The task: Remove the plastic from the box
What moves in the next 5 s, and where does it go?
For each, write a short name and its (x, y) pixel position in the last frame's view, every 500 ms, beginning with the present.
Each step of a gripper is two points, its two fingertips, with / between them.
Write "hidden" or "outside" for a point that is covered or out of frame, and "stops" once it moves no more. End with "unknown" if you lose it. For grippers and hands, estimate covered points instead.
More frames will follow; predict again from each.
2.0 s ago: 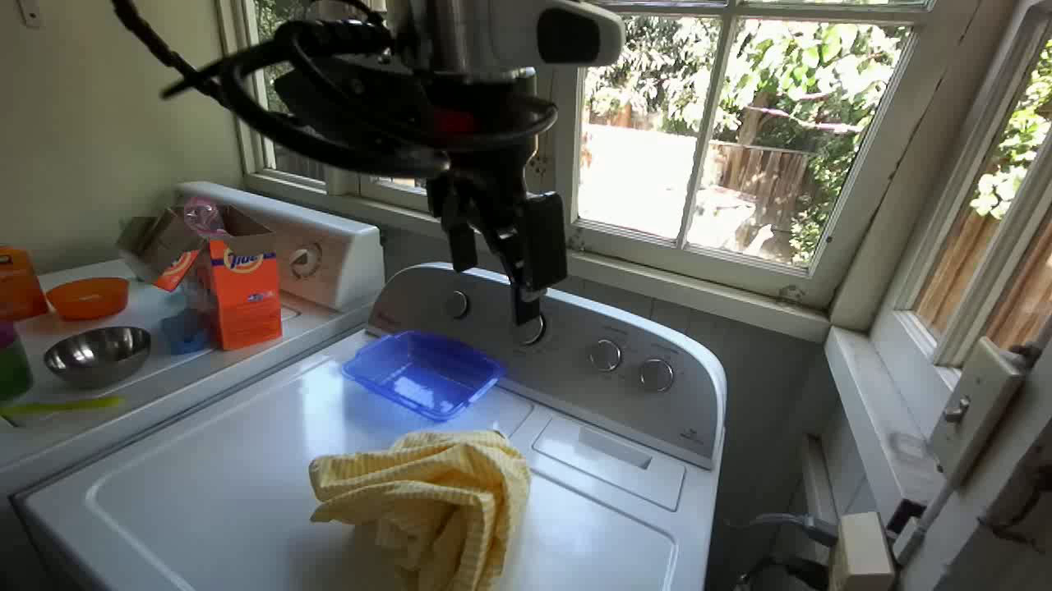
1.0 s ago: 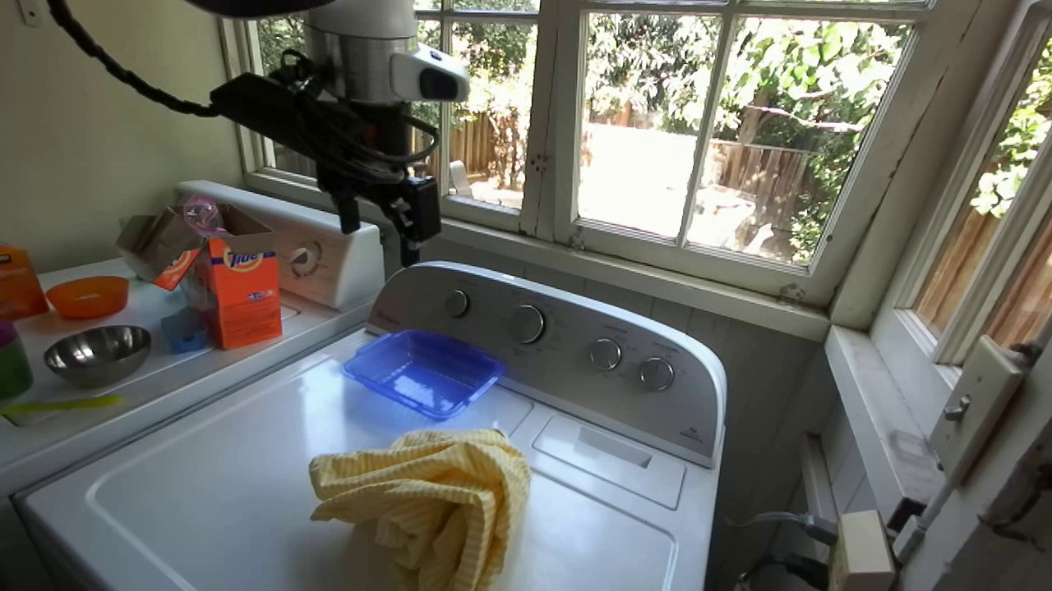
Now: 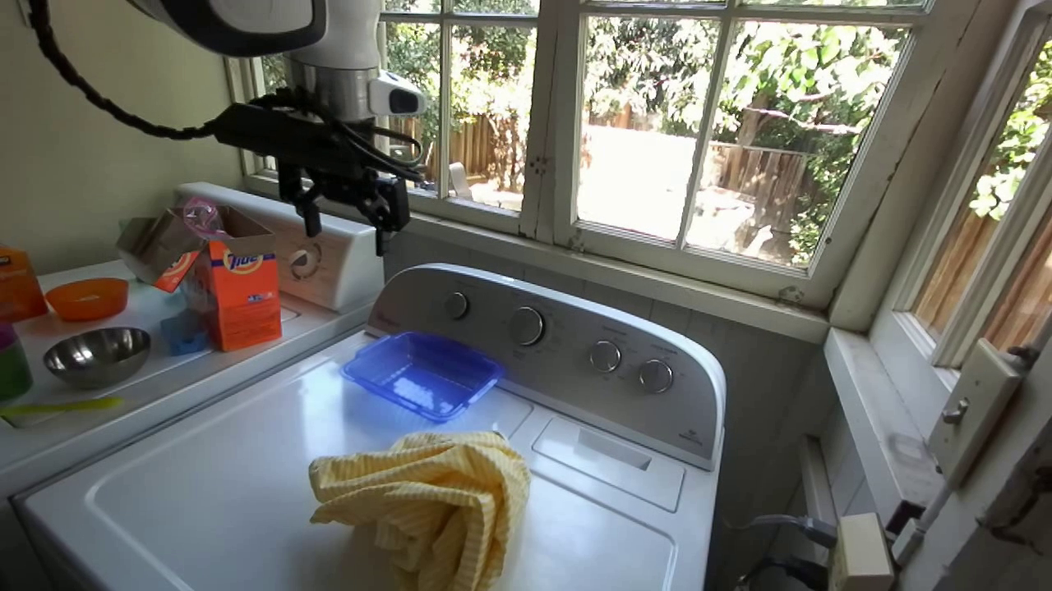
gripper: (381, 252)/(317, 236) (350, 234)/(289, 232) (352, 226)/(293, 227) (332, 218)/(276, 222) (307, 199)/(260, 209) (282, 186)/(237, 194) (249, 194)/(202, 196) (243, 203)/(195, 199) (246, 208)/(198, 204) (229, 219)/(181, 213) (224, 225)/(175, 220)

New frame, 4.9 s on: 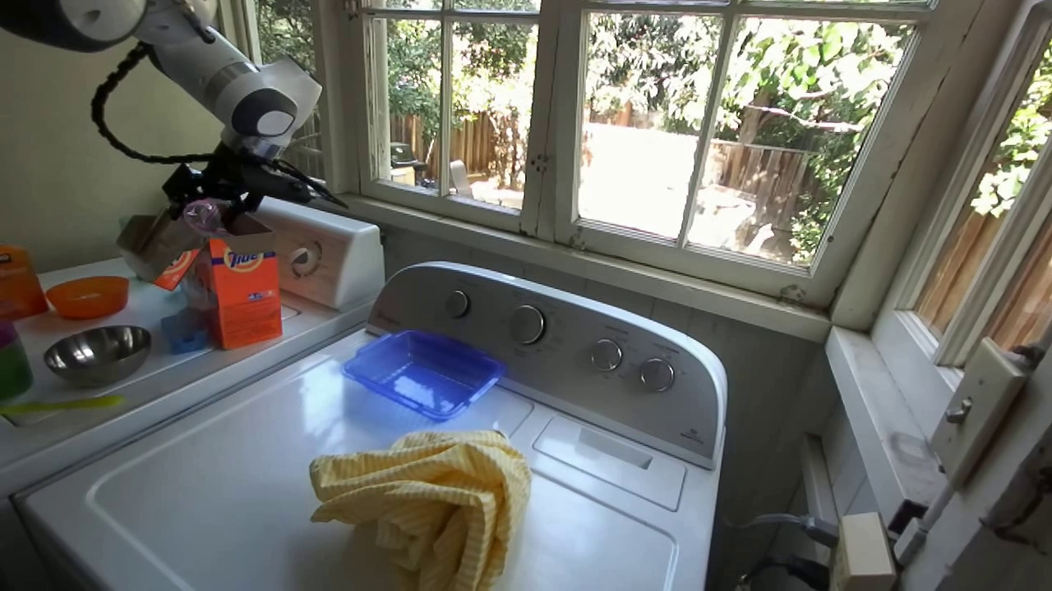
clear zip bag with pink seal: (217, 266) (218, 267) (221, 267) (224, 264) (227, 263) (224, 263) (222, 264) (219, 259) (214, 235) (214, 206) (231, 158)
gripper: (224, 225)/(175, 219) (225, 231)/(177, 228) (233, 228)/(188, 229) (221, 223)/(199, 224) (224, 219)/(199, 220) (229, 220)/(202, 221) (230, 227)/(213, 228) (222, 225)/(221, 225) (204, 205)/(203, 205) (203, 146)/(202, 146) (221, 93)/(220, 93)

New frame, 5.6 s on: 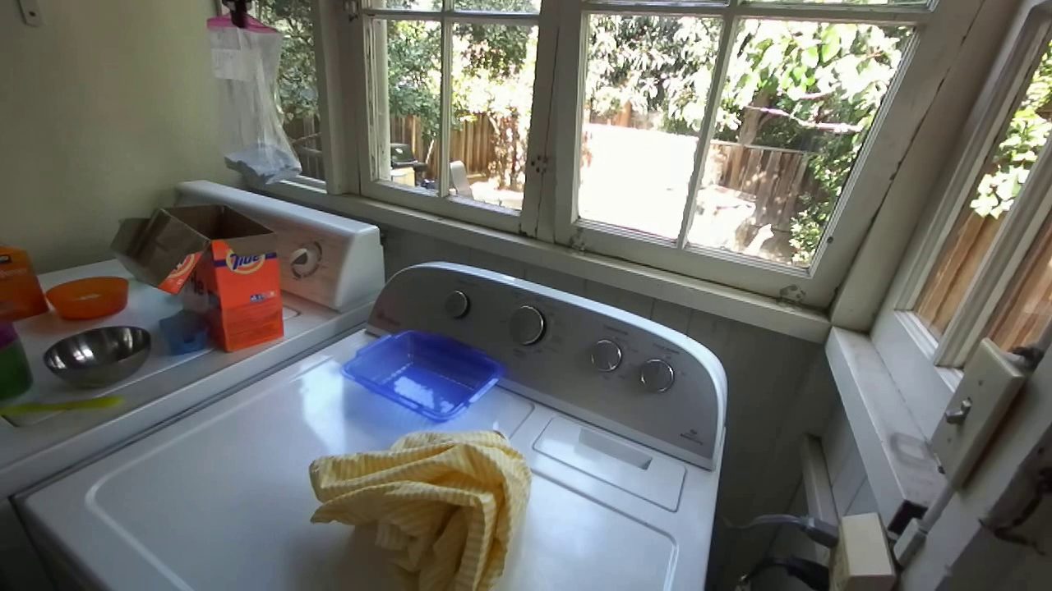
clear zip bag with pink seal: (252, 102) (268, 96) (288, 104) (348, 126) (332, 134) (322, 150) (312, 167) (354, 177) (396, 187) (428, 223) (391, 266)
gripper: (246, 26)/(245, 26) (268, 13)/(266, 13) (286, 26)/(284, 26) (356, 45)/(355, 45) (351, 58)/(350, 59) (338, 83)/(337, 83) (339, 83)/(338, 84) (375, 77)/(373, 78) (427, 106)/(426, 107) (421, 133)/(420, 134) (415, 184)/(414, 184)

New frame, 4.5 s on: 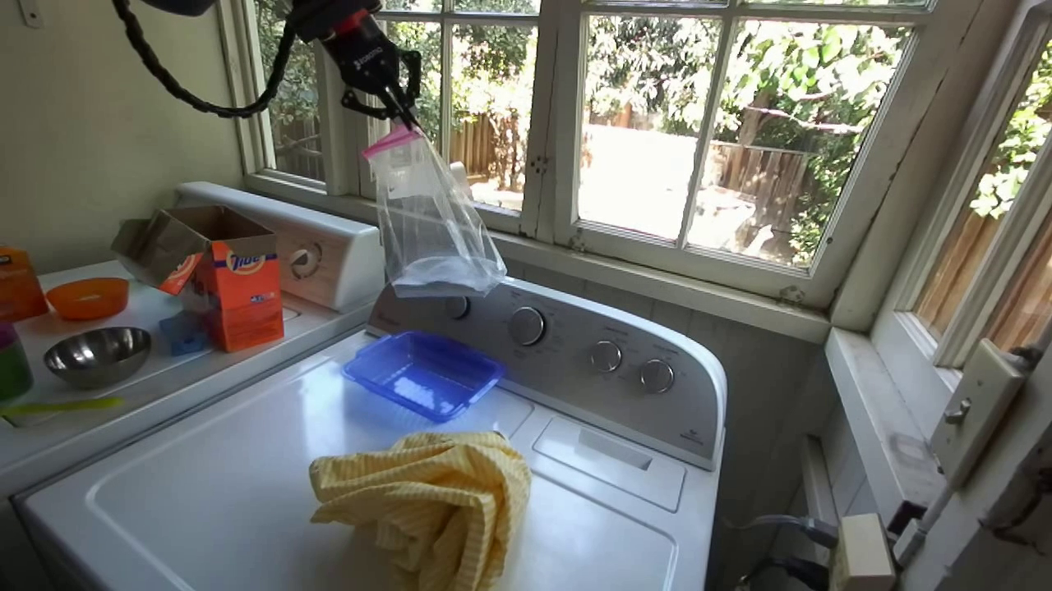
clear zip bag with pink seal: (431, 220) (390, 264) (413, 289) (382, 303) (407, 291) (414, 296) (420, 300) (425, 306) (422, 317) (419, 325) (417, 327)
gripper: (421, 133)/(420, 134) (415, 180)/(414, 181) (412, 212)/(411, 213) (398, 229)/(397, 229) (409, 209)/(408, 209) (411, 217)/(410, 218) (431, 222)/(430, 222) (431, 228)/(430, 228) (435, 247)/(433, 247) (419, 248)/(418, 248) (409, 249)/(408, 249)

